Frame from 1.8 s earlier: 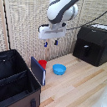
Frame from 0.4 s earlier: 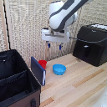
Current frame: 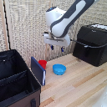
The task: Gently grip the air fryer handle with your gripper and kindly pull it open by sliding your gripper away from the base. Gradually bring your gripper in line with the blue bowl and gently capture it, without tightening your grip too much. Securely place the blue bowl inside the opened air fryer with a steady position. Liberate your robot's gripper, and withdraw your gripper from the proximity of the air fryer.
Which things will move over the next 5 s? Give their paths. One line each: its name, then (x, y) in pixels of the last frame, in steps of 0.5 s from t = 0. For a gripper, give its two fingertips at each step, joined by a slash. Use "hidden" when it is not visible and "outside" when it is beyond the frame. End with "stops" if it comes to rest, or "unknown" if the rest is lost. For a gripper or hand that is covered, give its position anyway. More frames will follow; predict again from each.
black air fryer basket with handle: (91, 51) (91, 51) (91, 51) (91, 51) (91, 51) (91, 51) (91, 51) (91, 51) (91, 51) (90, 51) (88, 52)
gripper: (62, 50)/(54, 49) (66, 52)/(58, 51) (72, 54)/(64, 52) (80, 51)/(72, 49) (83, 49)/(76, 46) (90, 48)/(82, 46) (91, 49)/(84, 47) (90, 51)/(83, 49) (88, 51)/(84, 51) (88, 53)/(84, 52) (84, 53)/(81, 53)

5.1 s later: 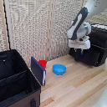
black air fryer basket with handle: (87, 53) (85, 53) (84, 53) (81, 55) (79, 57) (77, 58) stops
gripper: (83, 53)/(80, 53) (79, 53)/(76, 52) (78, 54)/(75, 53) (77, 58)/(74, 57) (70, 61)/(67, 60) (70, 61)/(65, 59) (72, 56)/(65, 55) (73, 53)/(65, 52) (76, 57)/(66, 57) (75, 65)/(66, 65) (73, 71)/(64, 70)

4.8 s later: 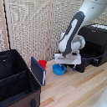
blue bowl: (59, 69) (60, 70) (60, 70) (60, 68) (59, 60) (58, 50) (59, 43) (64, 36) (69, 39) (73, 43) (73, 51)
gripper: (74, 69)/(65, 68) (73, 72)/(63, 71) (71, 72)/(65, 72) (68, 71)/(67, 71) (67, 59)/(66, 59) (64, 51)/(64, 51) (65, 43)/(65, 43) (71, 38)/(71, 38) (78, 41)/(78, 41) (79, 46)/(79, 46) (79, 53)/(79, 53)

